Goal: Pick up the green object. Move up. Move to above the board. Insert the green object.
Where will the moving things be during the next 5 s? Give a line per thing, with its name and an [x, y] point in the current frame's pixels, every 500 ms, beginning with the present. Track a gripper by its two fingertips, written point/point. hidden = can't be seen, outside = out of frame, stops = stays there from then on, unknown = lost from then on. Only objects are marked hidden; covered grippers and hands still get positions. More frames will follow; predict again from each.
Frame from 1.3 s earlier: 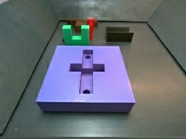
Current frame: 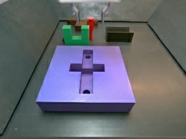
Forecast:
green U-shaped block: [76, 36] [76, 36] [76, 36] [76, 36] [76, 36] [76, 36] [77, 36] [77, 36] [77, 36] [76, 37] [73, 17]
gripper: [102, 21]/[79, 22] [94, 29]/[73, 29] [94, 31]/[73, 32] [97, 33]/[76, 33] [97, 35]/[77, 35] [97, 36]/[77, 36] [97, 36]/[77, 36] [91, 36]/[82, 36] [91, 37]/[82, 37] [90, 38]/[81, 38] [89, 26]/[79, 26]

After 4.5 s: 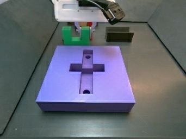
green U-shaped block: [76, 37] [73, 17] [71, 1] hidden hidden [78, 1] [89, 23] [94, 44] [90, 51] [86, 54] [87, 55]
gripper: [90, 38]/[81, 38] [89, 26]/[79, 26] outside outside outside outside [115, 20]/[98, 20] [115, 46]/[101, 45] [111, 52]/[97, 51] [107, 52]/[93, 52] [107, 53]/[94, 53]

